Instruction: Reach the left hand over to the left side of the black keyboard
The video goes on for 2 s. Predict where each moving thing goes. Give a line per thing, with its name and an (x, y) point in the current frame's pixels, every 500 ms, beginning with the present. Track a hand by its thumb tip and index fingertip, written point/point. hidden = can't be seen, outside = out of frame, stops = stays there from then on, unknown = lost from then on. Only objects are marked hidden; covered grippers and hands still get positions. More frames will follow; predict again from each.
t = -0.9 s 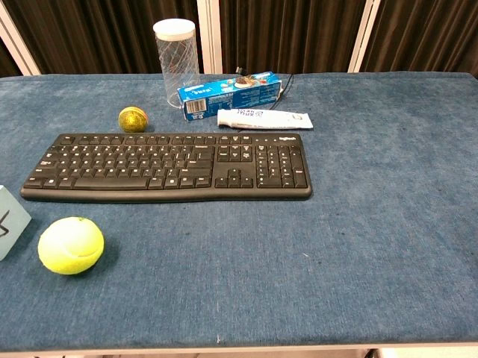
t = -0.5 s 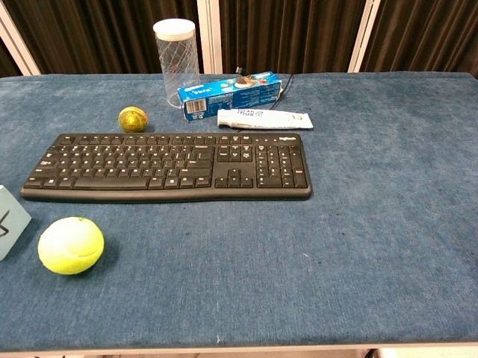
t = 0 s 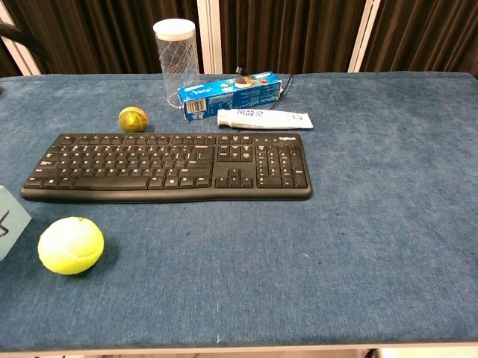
left robot hand: (1, 90)/(45, 57) (96, 136)/(128, 137) (97, 152)/(125, 154) (93, 146)/(121, 148) (82, 116)/(111, 113)

